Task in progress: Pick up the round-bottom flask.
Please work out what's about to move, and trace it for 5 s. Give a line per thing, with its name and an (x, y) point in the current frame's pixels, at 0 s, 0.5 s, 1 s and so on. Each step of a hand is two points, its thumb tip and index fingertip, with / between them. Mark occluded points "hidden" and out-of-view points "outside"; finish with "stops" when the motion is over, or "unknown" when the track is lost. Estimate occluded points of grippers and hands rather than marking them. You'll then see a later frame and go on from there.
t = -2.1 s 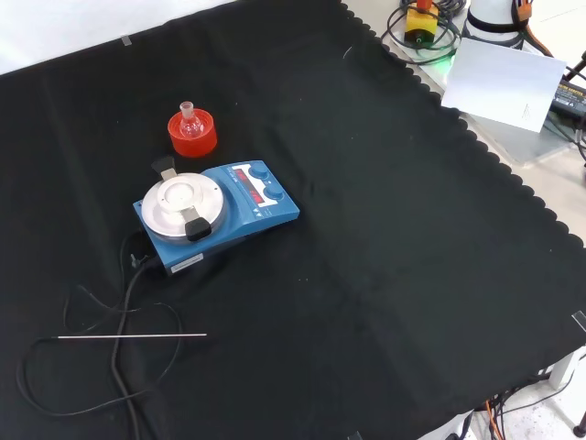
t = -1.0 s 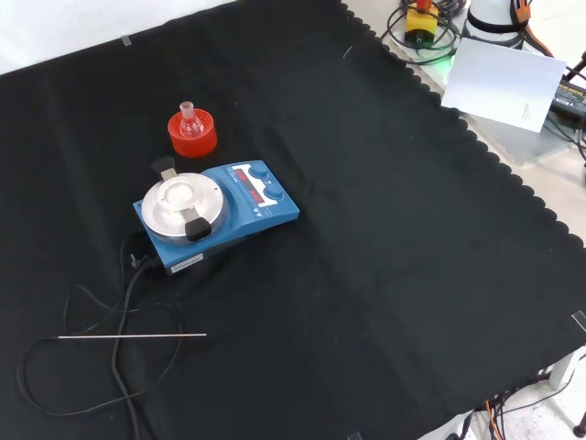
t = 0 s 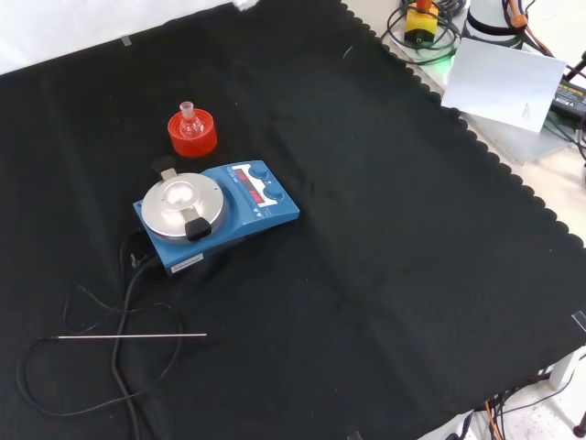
white five-fingered robot hand: (240, 6)/(190, 0) (218, 41)/(171, 29) (198, 60)/(155, 47) (192, 87)/(153, 74) (190, 99)/(154, 85) (196, 106)/(161, 93) (200, 112)/(163, 99) (201, 115)/(164, 102) (201, 116)/(165, 103) (200, 117)/(176, 108) (199, 117)/(176, 108)

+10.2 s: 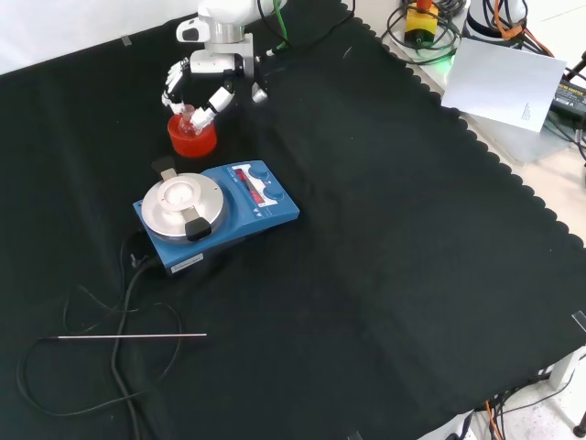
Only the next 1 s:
clear glass round-bottom flask: (190, 122) (188, 107) (186, 92)
white five-fingered robot hand: (194, 123)/(179, 111) (193, 106)/(178, 93) (191, 90)/(177, 76)

